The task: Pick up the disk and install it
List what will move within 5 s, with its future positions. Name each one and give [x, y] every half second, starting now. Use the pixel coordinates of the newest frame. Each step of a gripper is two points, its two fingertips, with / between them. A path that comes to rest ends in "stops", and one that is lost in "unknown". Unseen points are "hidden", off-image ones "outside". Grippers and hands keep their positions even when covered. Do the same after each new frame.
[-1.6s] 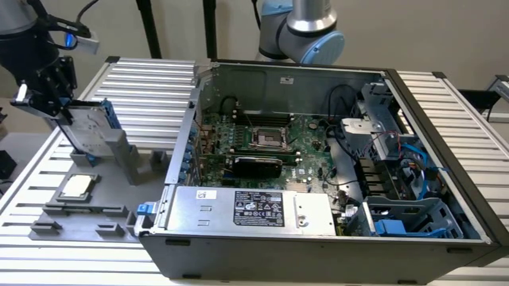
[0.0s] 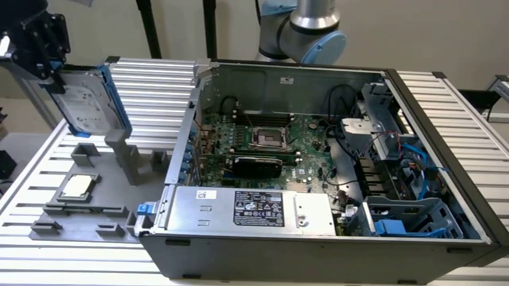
hard drive in blue caddy: [90, 102] [95, 92] [100, 81] [106, 70] [115, 59] [125, 49] [135, 43] [145, 44] [155, 46] [165, 48] [180, 52]
gripper: [67, 79]/[61, 87] [71, 68]/[65, 76] [79, 56]/[73, 64] [87, 44]/[81, 52] [96, 31]/[90, 39] [105, 17]/[99, 25] [117, 5]/[111, 13] [128, 7]/[123, 15] [138, 12]/[132, 20] [149, 16]/[144, 25] [163, 21]/[158, 30]

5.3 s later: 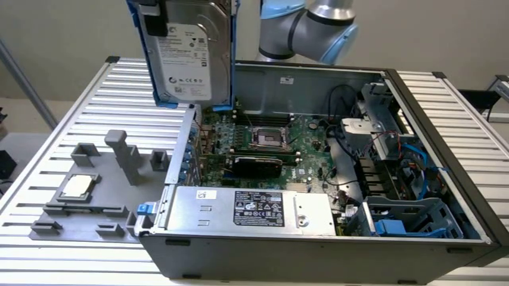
hard drive in blue caddy: [188, 54] [205, 59] [221, 64] [238, 68] [244, 73] [260, 79] [280, 83] [301, 87] [324, 90] [348, 94] [369, 98]
gripper: [172, 24]/[168, 33] [190, 29]/[186, 39] [206, 34]/[204, 44] [219, 39]/[217, 50] [226, 44]/[224, 56] [241, 50]/[240, 62] [261, 54]/[262, 66] [282, 57]/[284, 69] [303, 61]/[306, 73] [325, 65]/[330, 78] [348, 69]/[353, 82]

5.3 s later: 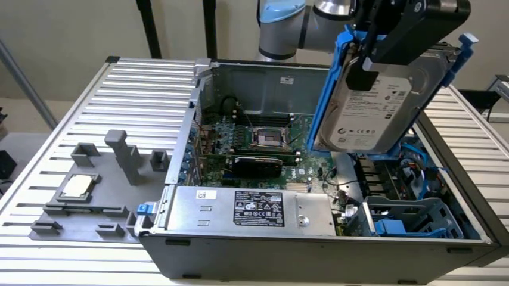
hard drive in blue caddy: [383, 101] [396, 109] [412, 119] [425, 129] [436, 137] [449, 143] [459, 151] [463, 161] [463, 167] [462, 172] [460, 176]
gripper: [357, 73]/[363, 87] [370, 81]/[377, 96] [385, 90]/[393, 106] [403, 97]/[412, 114] [421, 104]/[431, 121] [436, 109]/[448, 126] [446, 120]/[459, 138] [451, 128]/[463, 147] [453, 135]/[465, 153] [451, 141]/[462, 159] [450, 145]/[461, 163]

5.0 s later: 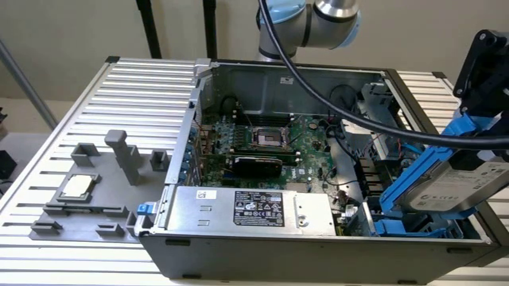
hard drive in blue caddy: [460, 176] [457, 175] [454, 175] [451, 174] [448, 174] [444, 175] [440, 177] [440, 178] [440, 179] stops
gripper: [450, 145]/[461, 163] [450, 147]/[462, 165] [446, 147]/[457, 164] [440, 143]/[450, 160] [437, 144]/[447, 161] [433, 145]/[443, 162] [430, 147]/[440, 164] [429, 148]/[439, 165] [430, 150]/[440, 167] stops

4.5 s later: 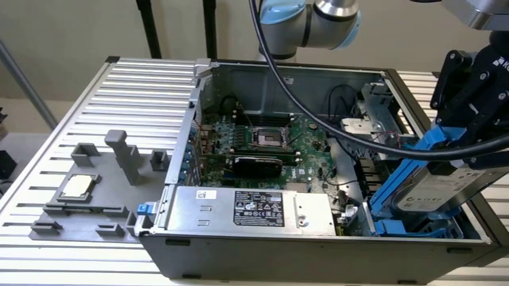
hard drive in blue caddy: [440, 180] [438, 182] [436, 184] [433, 185] [430, 187] [428, 188] [426, 190] [424, 191] [422, 193] [406, 210] [394, 222]
gripper: [430, 151]/[439, 168] [428, 153]/[438, 170] [426, 155]/[436, 172] [424, 157]/[433, 173] [422, 158]/[430, 174] [419, 159]/[428, 175] [417, 161]/[426, 177] [415, 163]/[424, 179] [413, 165]/[421, 181] [411, 167]/[420, 183] [410, 165]/[421, 186]

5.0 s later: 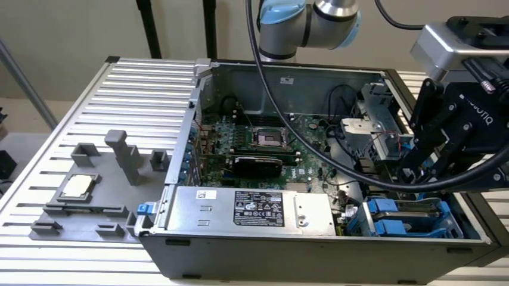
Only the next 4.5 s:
gripper: [410, 165]/[421, 186] [411, 165]/[422, 186] [413, 165]/[424, 186] [413, 165]/[425, 186] [413, 165]/[425, 186] [423, 165]/[435, 186] [440, 164]/[453, 186] [456, 165]/[470, 187] [462, 170]/[476, 191] [458, 174]/[472, 195]

